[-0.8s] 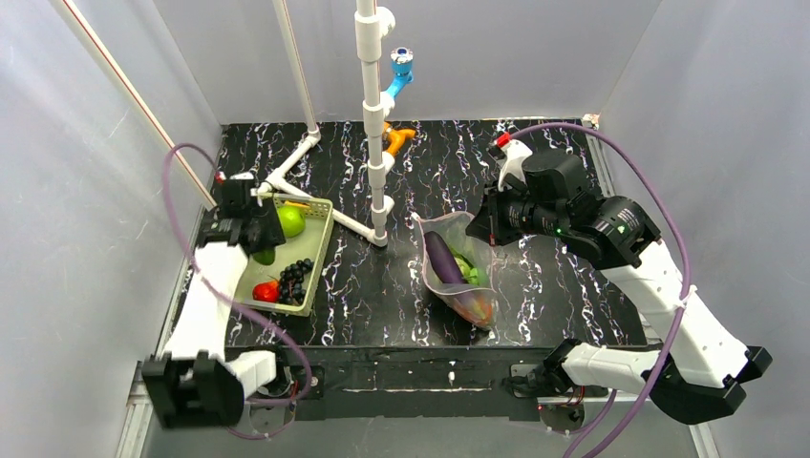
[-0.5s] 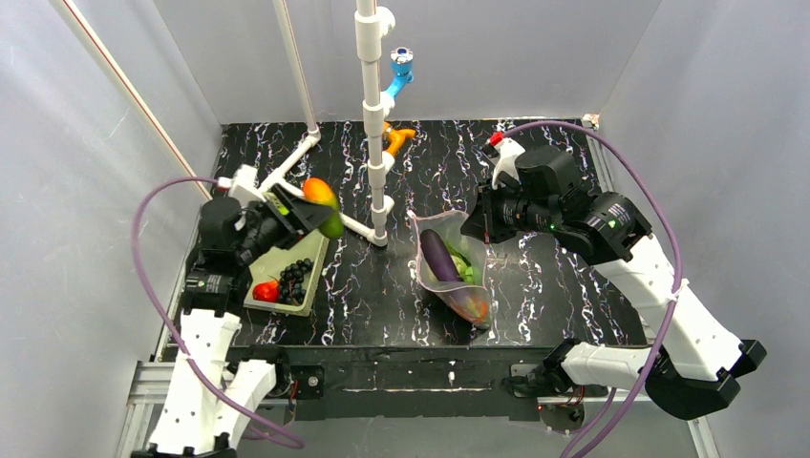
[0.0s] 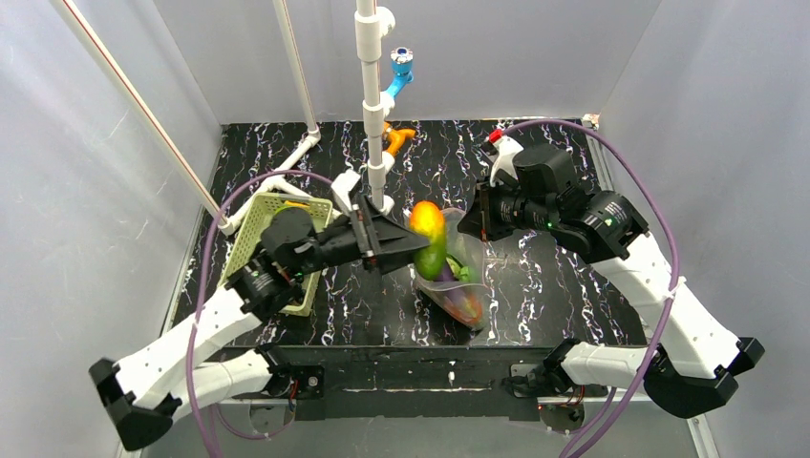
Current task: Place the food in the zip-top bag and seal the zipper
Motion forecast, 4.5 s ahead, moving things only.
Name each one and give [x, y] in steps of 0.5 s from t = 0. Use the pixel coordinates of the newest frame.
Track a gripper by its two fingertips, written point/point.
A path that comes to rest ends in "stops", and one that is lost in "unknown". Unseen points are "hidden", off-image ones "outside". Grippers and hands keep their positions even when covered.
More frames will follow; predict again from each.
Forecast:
orange and green mango: [429, 239] [447, 252] [445, 254] [444, 256] [443, 257] [446, 259] stops
red tomato: hidden [266, 291] hidden hidden [266, 291] [266, 291] [266, 291] [266, 291] [261, 279] [254, 262]
green apple: hidden [289, 221] [289, 221] [289, 221] [289, 221] [289, 221] [289, 221] [289, 221] [295, 217] [302, 211]
robot's left gripper: [425, 251]/[428, 239] [453, 273]/[454, 251] [439, 257]/[439, 222] [424, 244]/[432, 219] [287, 259]/[325, 245] [241, 273]/[284, 255] [247, 306]/[273, 274] [253, 311]/[272, 277] [259, 308]/[270, 287] [264, 282]/[267, 276]

